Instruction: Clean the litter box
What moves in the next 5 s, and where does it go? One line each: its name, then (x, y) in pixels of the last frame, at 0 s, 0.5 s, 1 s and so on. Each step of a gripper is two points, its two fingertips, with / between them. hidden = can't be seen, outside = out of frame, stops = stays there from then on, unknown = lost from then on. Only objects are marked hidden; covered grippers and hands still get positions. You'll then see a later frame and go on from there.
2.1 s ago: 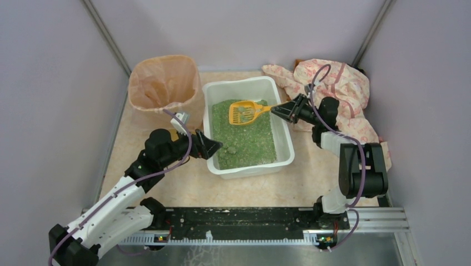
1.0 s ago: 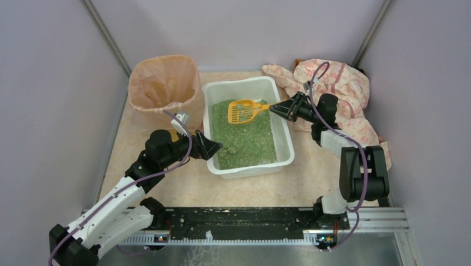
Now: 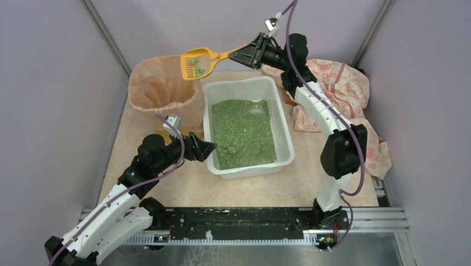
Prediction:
yellow slotted litter scoop: (206, 61) (182, 80) (168, 82) (189, 67) (260, 68) (260, 130) (251, 145) (240, 143) (232, 147) (233, 139) (239, 129)
green litter clump: (194, 62) (173, 95) (166, 100) hidden hidden hidden hidden hidden hidden hidden hidden
green litter clump: (199, 71) (184, 88) hidden hidden hidden hidden hidden hidden hidden hidden hidden
green litter clump: (231, 150) (231, 150) (231, 150) (231, 150) (231, 150) (231, 150) (230, 150) (225, 151) (218, 153) (219, 145) (224, 135)
green litter clump: (224, 148) (224, 148) (224, 148) (224, 148) (224, 148) (224, 148) (224, 148) (220, 150) (215, 153) (215, 151) (218, 148)
robot's right gripper: (228, 56)/(229, 57) (195, 70)/(198, 70) (170, 87)/(173, 84) (195, 57)/(198, 54) (273, 70)/(275, 70) (271, 123)/(274, 123) (259, 135)/(262, 135) (247, 133)/(249, 133) (240, 138)/(242, 139) (249, 125)/(250, 126) (257, 121)/(258, 122)

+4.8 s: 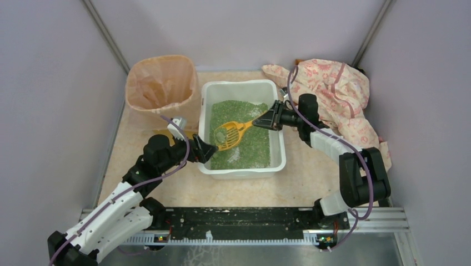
yellow slotted litter scoop: (235, 132) (246, 124) (250, 120) (243, 123) (243, 121) (244, 121) (245, 124) (243, 132) (240, 139) (231, 141) (233, 137)
green litter clump: (221, 137) (230, 129) (237, 125) (236, 127) (241, 121) (232, 136) (224, 148) (224, 148) (223, 148) (218, 148) (216, 143)
robot's right gripper: (253, 122)/(254, 123) (269, 112)/(270, 113) (267, 113)/(268, 115) (265, 116)/(265, 117) (271, 112)/(271, 113) (264, 116)/(265, 117) (264, 116)/(265, 117) (254, 125)/(257, 125) (249, 131)/(252, 131) (238, 136)/(240, 137) (246, 127)/(247, 127)

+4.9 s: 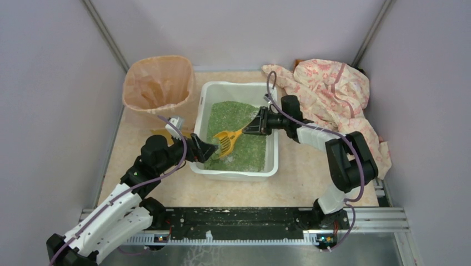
yellow slotted litter scoop: (232, 139) (236, 131) (244, 117) (250, 112) (252, 108) (251, 110) (254, 110) (254, 110) (248, 89) (215, 67) (191, 73)
green litter clump: (216, 145) (220, 136) (229, 122) (235, 116) (238, 111) (245, 113) (249, 116) (247, 116) (241, 96) (209, 77) (187, 84)
robot's right gripper: (243, 131)/(244, 132) (252, 121)/(253, 123) (261, 110)/(261, 111) (268, 109)/(269, 110) (274, 107)/(273, 108) (279, 107)/(279, 108) (277, 108)/(277, 110) (279, 107)/(279, 108) (276, 90)/(276, 92) (241, 59)/(241, 61) (196, 69)/(198, 69)

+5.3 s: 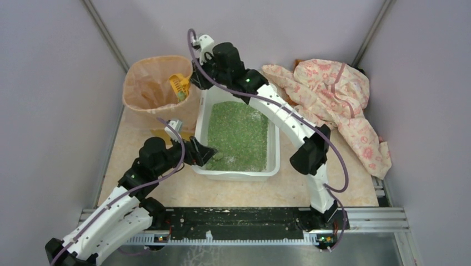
yellow slotted litter scoop: (183, 84) (181, 74) (228, 77) (249, 110) (237, 142) (230, 147) (224, 149) (228, 141) (239, 129) (250, 120) (255, 116)
green litter clump: (218, 156) (218, 156) (218, 156) (218, 156) (217, 156) (213, 156) (210, 157) (213, 148) (223, 133) (234, 122) (241, 118)
robot's right gripper: (188, 81)/(191, 79) (174, 78)/(177, 74) (259, 57)/(264, 56) (255, 124)/(258, 123) (246, 134)/(248, 133) (237, 141)/(239, 141) (235, 142)/(236, 142) (245, 131)/(246, 132) (259, 122)/(260, 123) (275, 111)/(275, 113) (279, 112)/(279, 114)

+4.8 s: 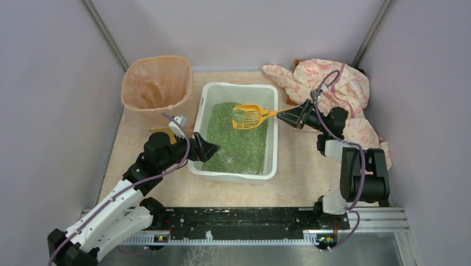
yellow slotted litter scoop: (255, 116) (254, 116) (249, 113) (245, 104) (242, 94) (226, 86) (198, 80) (174, 76) (177, 60) (239, 69) (254, 117)
green litter clump: (239, 117) (244, 121) (242, 118) (238, 108) (234, 98) (218, 91) (191, 85) (168, 85) hidden hidden hidden
robot's left gripper: (205, 142)/(219, 146) (203, 142)/(218, 146) (204, 142)/(219, 146) (203, 141)/(217, 145) (204, 145)/(218, 149) (203, 148)/(217, 152) (196, 148)/(210, 153) (194, 150)/(209, 155) (195, 151)/(209, 155) (196, 151)/(211, 156) (200, 150)/(215, 154)
robot's right gripper: (278, 113)/(278, 114) (277, 115)/(276, 116) (275, 117)/(275, 118) (274, 118)/(274, 119) (272, 104)/(272, 105) (247, 69)/(248, 70) (203, 65)/(205, 65) (183, 75)/(186, 73) (186, 59)/(189, 57) (263, 67)/(266, 66) (262, 118)/(265, 118)

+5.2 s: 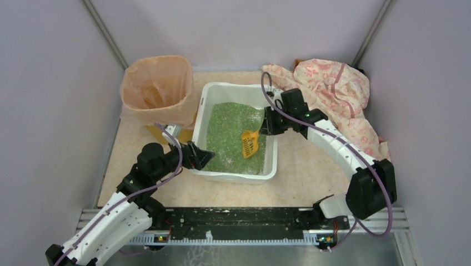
yellow slotted litter scoop: (253, 140) (235, 150) (222, 151) (230, 133) (243, 117) (247, 116) (246, 117) (247, 112) (233, 93) (211, 70) (185, 73)
small green litter clump: hidden hidden hidden (216, 139) (230, 121) (238, 120) (237, 122) (238, 118) (224, 100) (201, 80) (176, 85)
robot's right gripper: (259, 133)/(262, 132) (235, 154)/(237, 154) (235, 147)/(237, 147) (248, 131)/(249, 132) (261, 123)/(262, 124) (268, 121)/(268, 122) (267, 122)/(267, 123) (267, 116)/(267, 116) (266, 104)/(267, 105) (232, 69)/(232, 69) (199, 71)/(201, 71)

